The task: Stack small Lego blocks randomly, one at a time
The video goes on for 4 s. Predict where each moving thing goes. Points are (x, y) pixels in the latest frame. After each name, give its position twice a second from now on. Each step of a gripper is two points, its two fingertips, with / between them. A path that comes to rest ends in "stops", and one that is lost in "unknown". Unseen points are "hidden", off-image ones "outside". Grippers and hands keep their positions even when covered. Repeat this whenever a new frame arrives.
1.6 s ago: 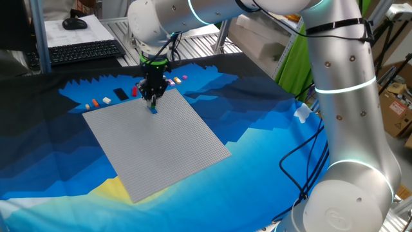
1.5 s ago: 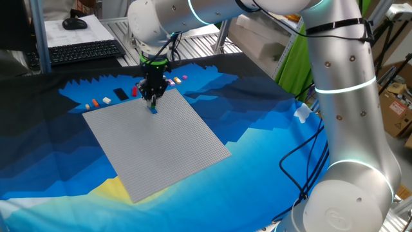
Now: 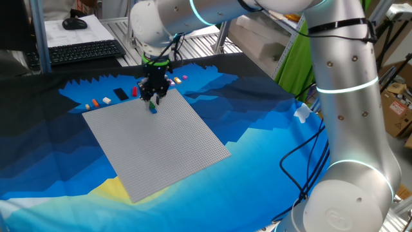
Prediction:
gripper: (148, 106)/(157, 103) (153, 103)/(155, 102) (153, 103)/(153, 103) (154, 102)/(154, 102) (152, 102)/(152, 102) (152, 101)/(152, 101) (152, 100)/(152, 100) (155, 99)/(155, 99) (164, 106)/(164, 106)

